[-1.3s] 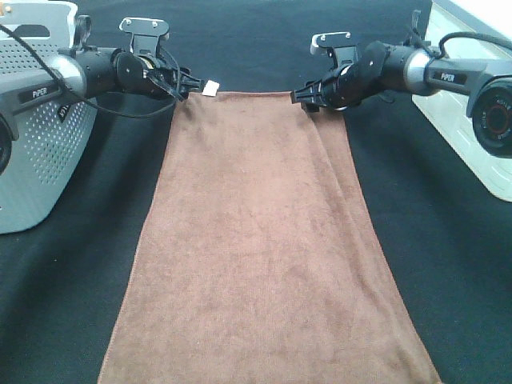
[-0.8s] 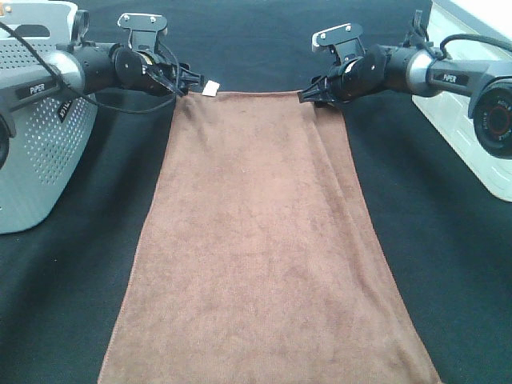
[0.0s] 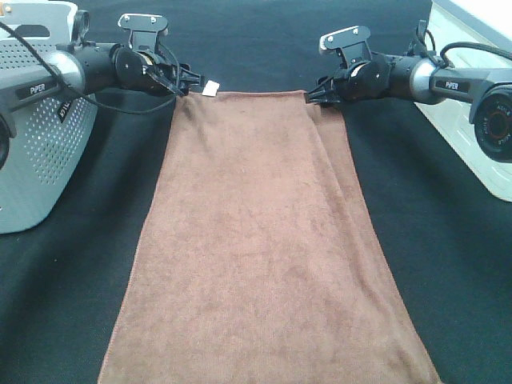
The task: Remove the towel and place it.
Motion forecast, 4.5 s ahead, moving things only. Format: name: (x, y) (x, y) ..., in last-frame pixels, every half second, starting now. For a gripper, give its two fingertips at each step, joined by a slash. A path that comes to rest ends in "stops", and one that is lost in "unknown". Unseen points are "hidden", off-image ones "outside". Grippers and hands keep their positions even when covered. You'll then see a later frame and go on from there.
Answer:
left gripper: (182, 95)/(187, 93) (182, 95)/(187, 93) (182, 95)/(187, 93) (180, 92)/(187, 89) (172, 36)/(178, 33) outside outside outside outside outside
right gripper: (316, 102)/(323, 106) (321, 102)/(328, 106) (326, 100)/(333, 104) (334, 82)/(340, 85) (356, 8)/(360, 7) outside outside outside outside outside

